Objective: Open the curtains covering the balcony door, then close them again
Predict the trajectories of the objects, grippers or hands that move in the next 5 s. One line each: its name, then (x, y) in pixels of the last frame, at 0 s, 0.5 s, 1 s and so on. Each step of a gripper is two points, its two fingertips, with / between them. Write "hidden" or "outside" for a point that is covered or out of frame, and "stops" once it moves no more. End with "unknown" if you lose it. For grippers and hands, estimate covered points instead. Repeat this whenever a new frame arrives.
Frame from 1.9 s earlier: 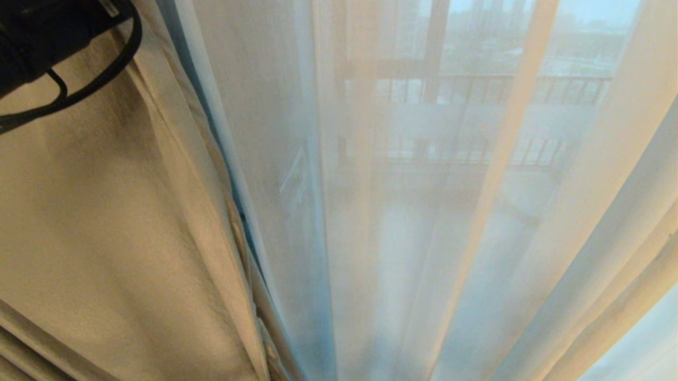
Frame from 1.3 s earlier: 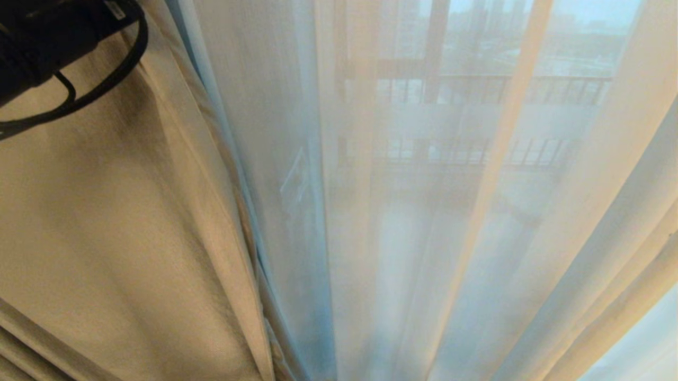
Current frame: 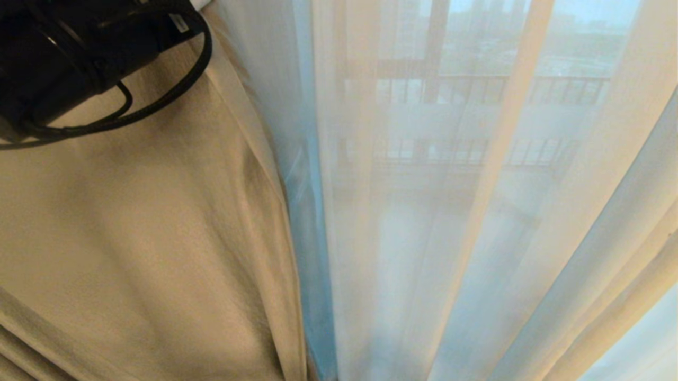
beige curtain: (140, 201) (146, 200) (153, 198) (159, 197) (158, 197) (139, 203) (117, 214) (97, 220) (91, 222) (109, 214) (130, 204)
left gripper: outside outside outside outside outside (229, 4)/(222, 6) (153, 16)/(146, 23) (103, 24)/(98, 33) (113, 22)/(105, 32) outside outside

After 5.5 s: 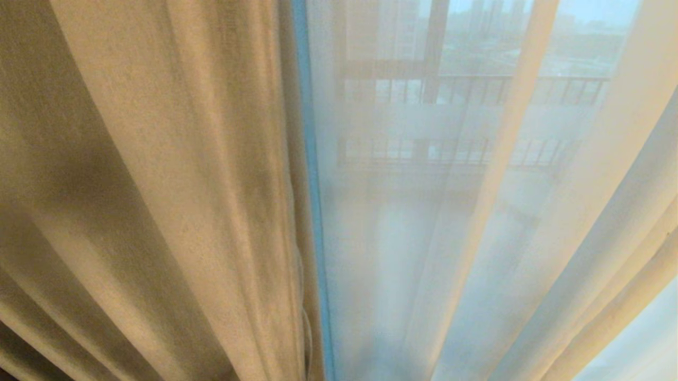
beige curtain: (150, 195) (199, 187) (239, 181) (283, 179) (314, 181) (326, 185) (337, 190) (345, 190) stops

